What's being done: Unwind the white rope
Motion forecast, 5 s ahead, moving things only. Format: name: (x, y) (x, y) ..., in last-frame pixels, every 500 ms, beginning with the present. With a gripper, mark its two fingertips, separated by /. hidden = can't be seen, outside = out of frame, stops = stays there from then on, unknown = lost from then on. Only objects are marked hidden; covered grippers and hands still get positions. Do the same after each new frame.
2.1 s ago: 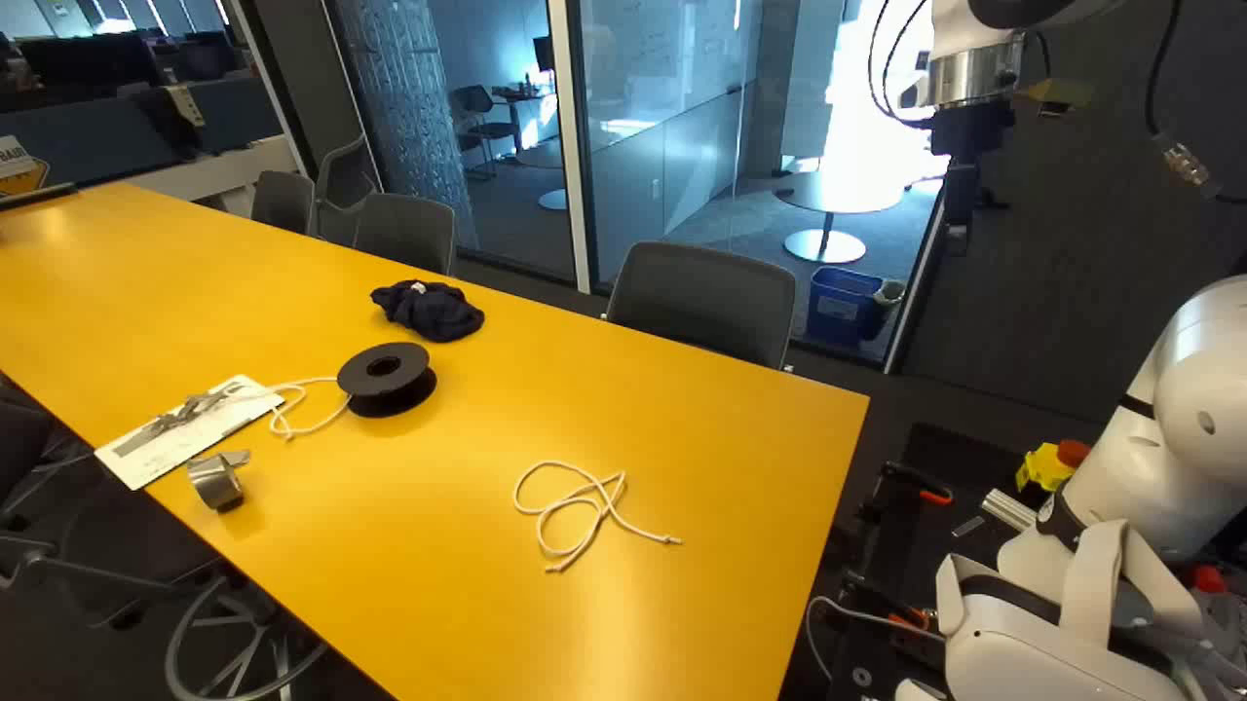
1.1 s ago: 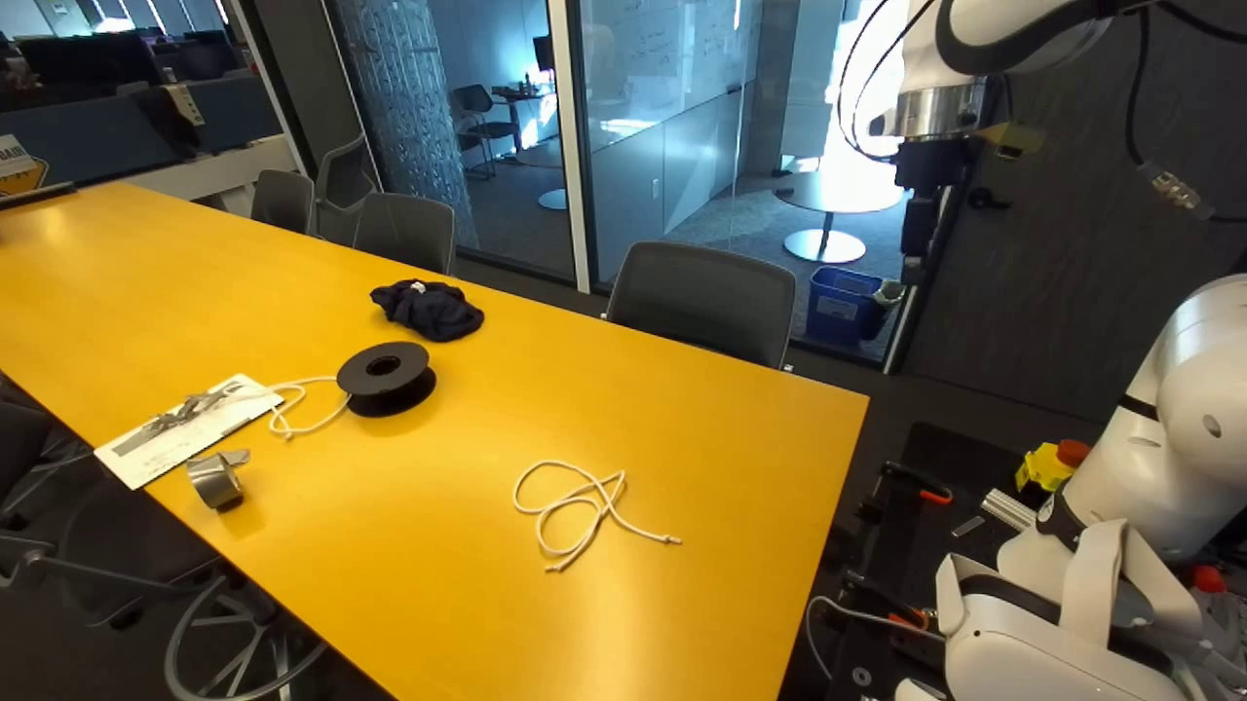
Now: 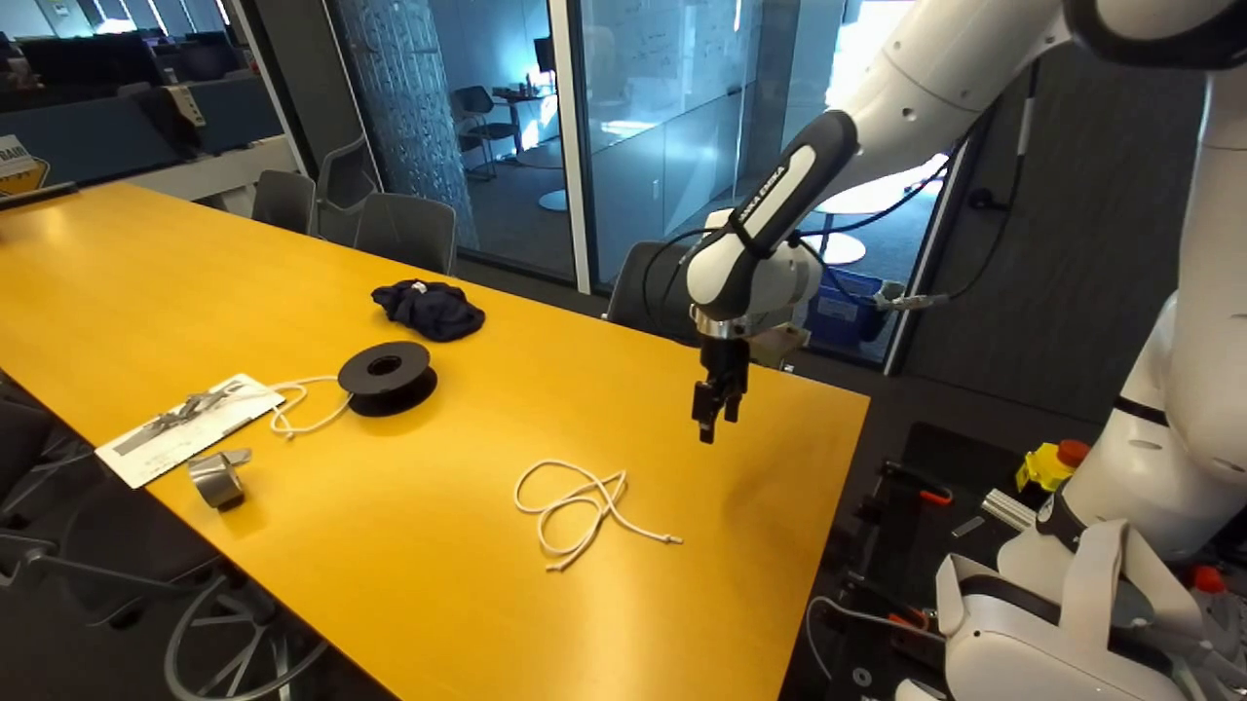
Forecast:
white rope: (586, 512) (586, 512) (586, 512) (586, 512) (586, 512) (586, 512) (585, 512) (584, 513) (583, 514) (583, 502) (600, 476)
gripper: (731, 421)/(710, 441) (684, 437)/(663, 457) (652, 466)/(633, 493) (624, 477)/(606, 510) (612, 476)/(593, 508) (604, 480)/(585, 511) (605, 474)/(586, 506) (605, 479)/(592, 501) (602, 484)/(600, 487) (606, 451)/(605, 452) (643, 372)/(642, 373)

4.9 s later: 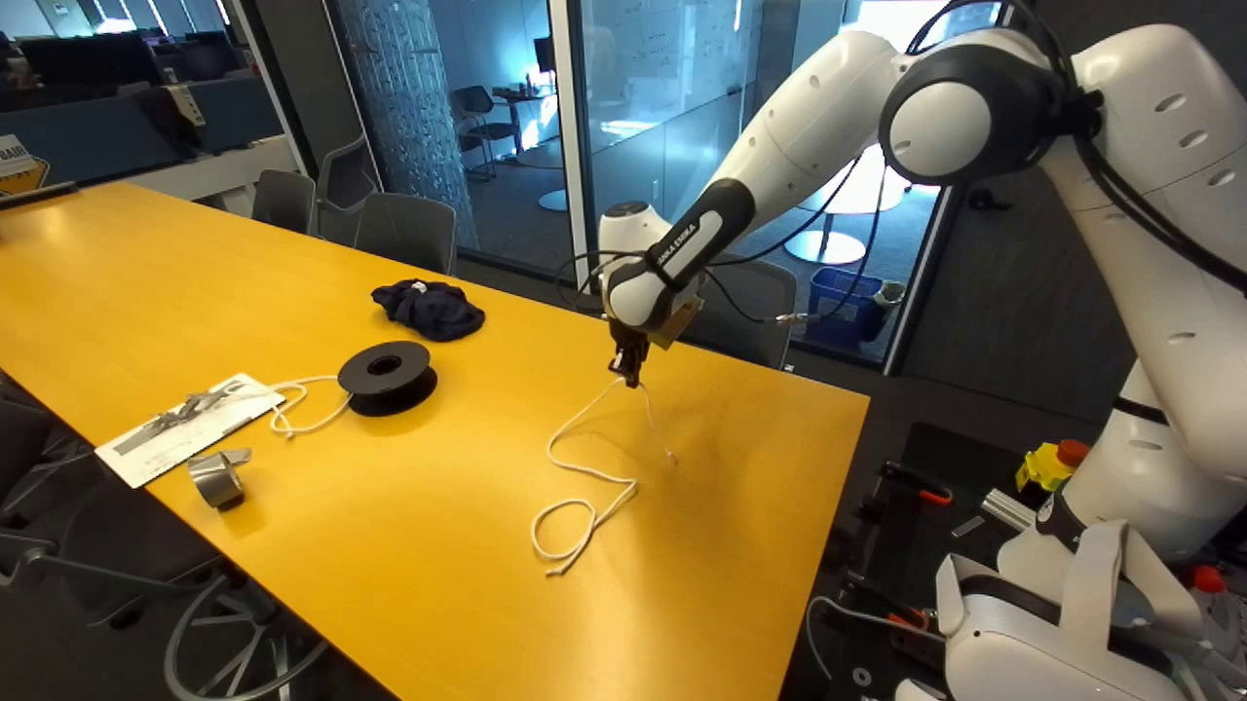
white rope: (596, 479) (624, 460) (625, 469) (628, 477) (631, 475) stops
gripper: (635, 383)/(634, 384) (705, 331)/(704, 332) (712, 373)/(711, 374) (718, 397)/(718, 397) (716, 395)/(716, 395) (730, 391)/(730, 391) (749, 403)/(749, 403) (731, 407)/(730, 407) (720, 389)/(714, 397) (696, 384)/(687, 403) (668, 424)/(660, 446)

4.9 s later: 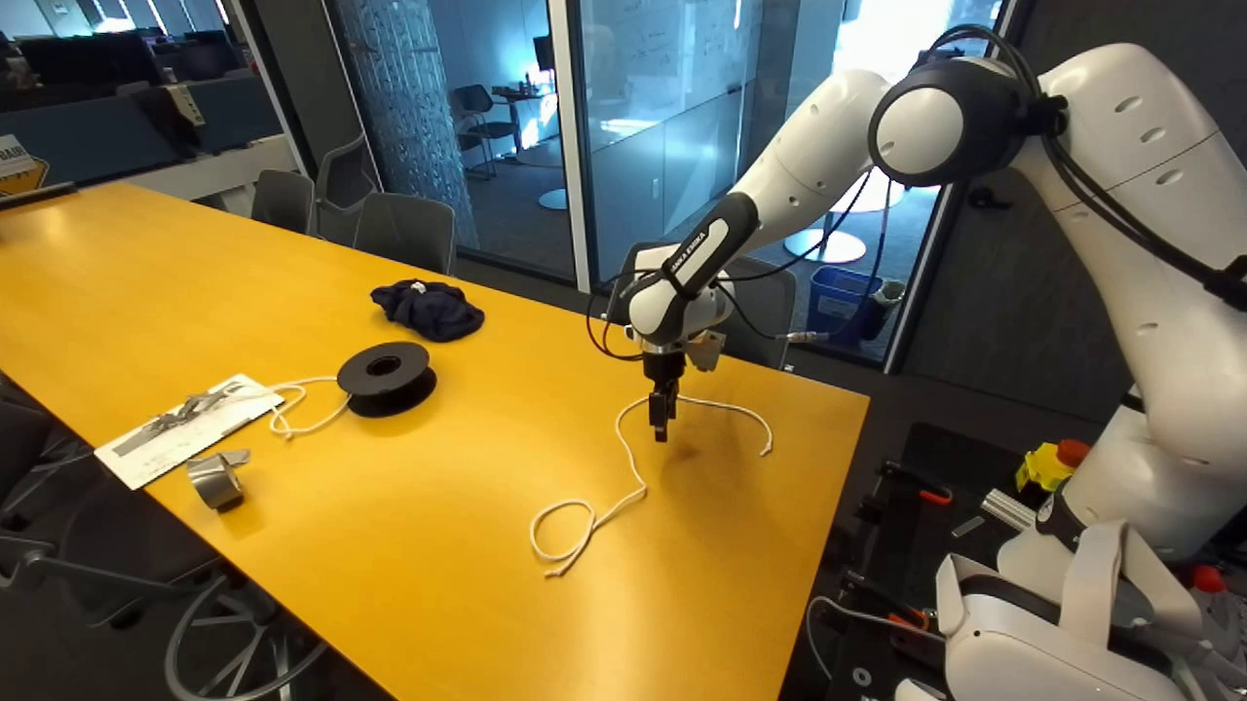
gripper: (672, 418)/(664, 439) (645, 461)/(628, 488) (626, 484)/(598, 512) (618, 490)/(585, 517) (613, 487)/(579, 515) (613, 492)/(580, 519) (598, 500)/(585, 512) (596, 497)/(592, 501) (606, 480)/(603, 484) (608, 489)/(605, 493) (605, 479)/(605, 483)

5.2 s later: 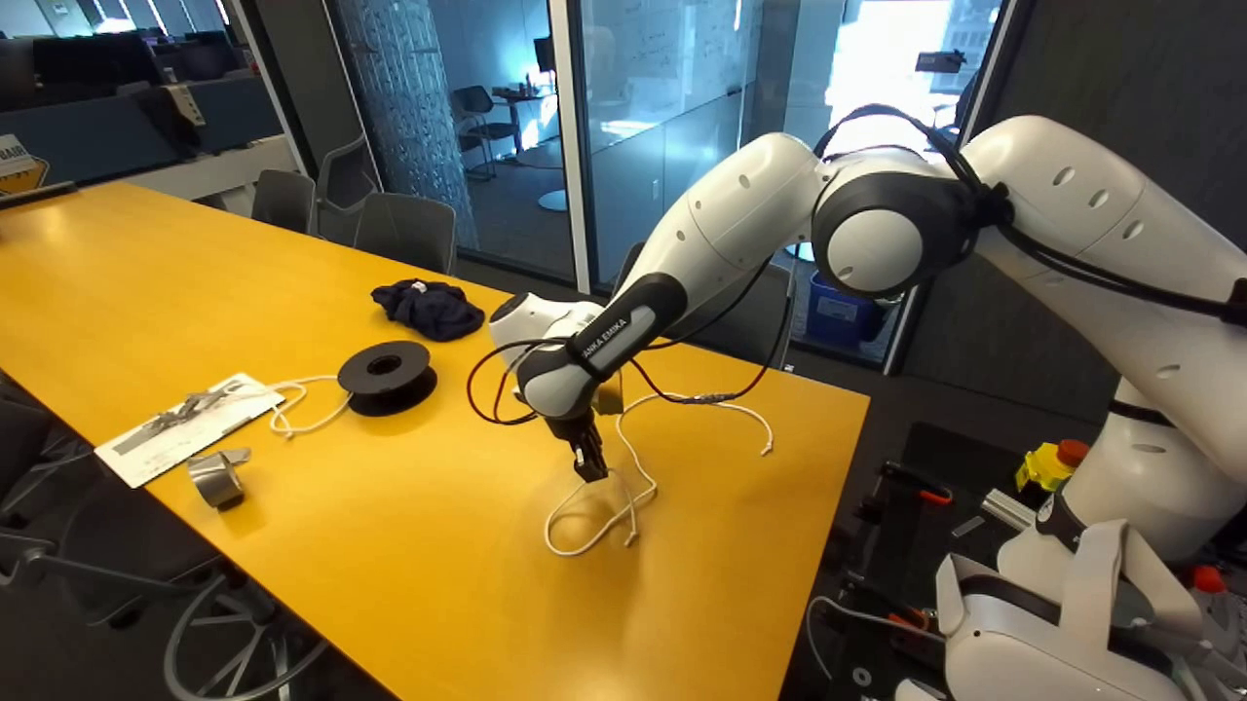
gripper: (605, 473)/(605, 478) (586, 470)/(587, 474) (572, 464)/(575, 467) (579, 457)/(582, 460) (586, 450)/(589, 453) (582, 444)/(592, 451) (578, 432)/(600, 449) (587, 381)/(596, 404) (619, 344)/(612, 370) (647, 327)/(630, 352) (670, 304)/(647, 327)

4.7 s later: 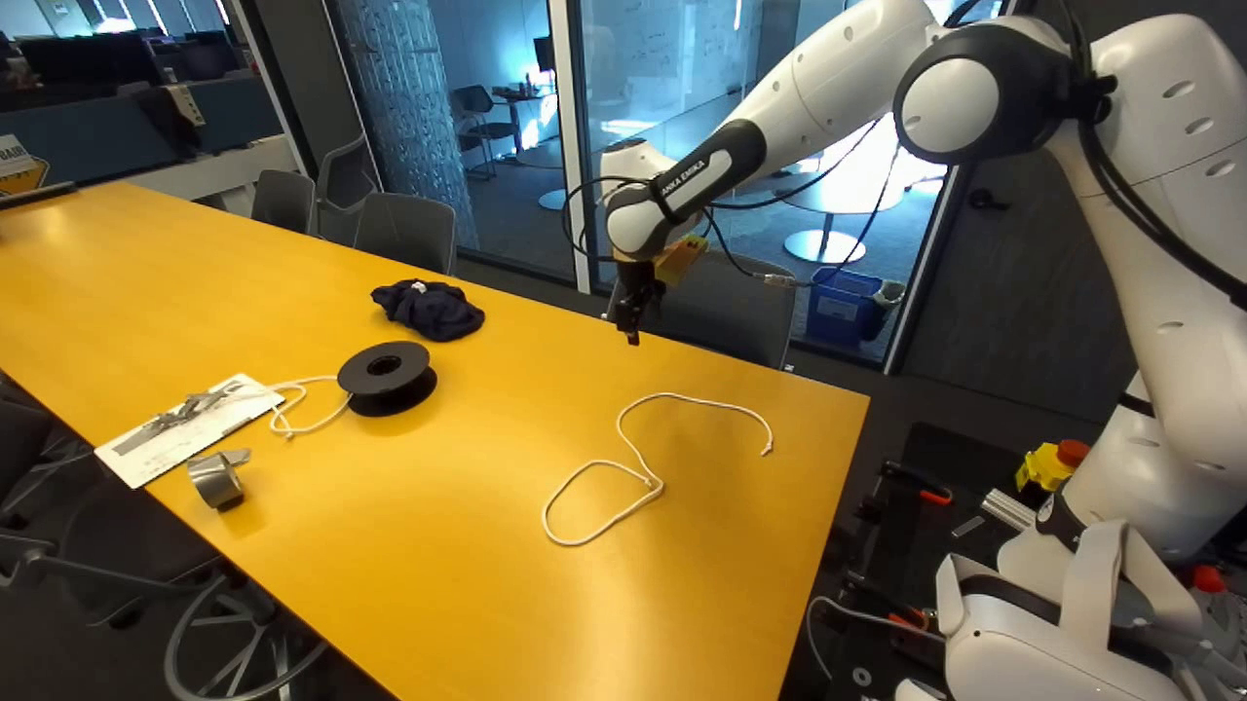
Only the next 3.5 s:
gripper: (657, 318)/(637, 342) (692, 300)/(666, 321) (748, 307)/(722, 328) (793, 319)/(772, 346) (805, 327)/(790, 358) (802, 318)/(787, 352) stops

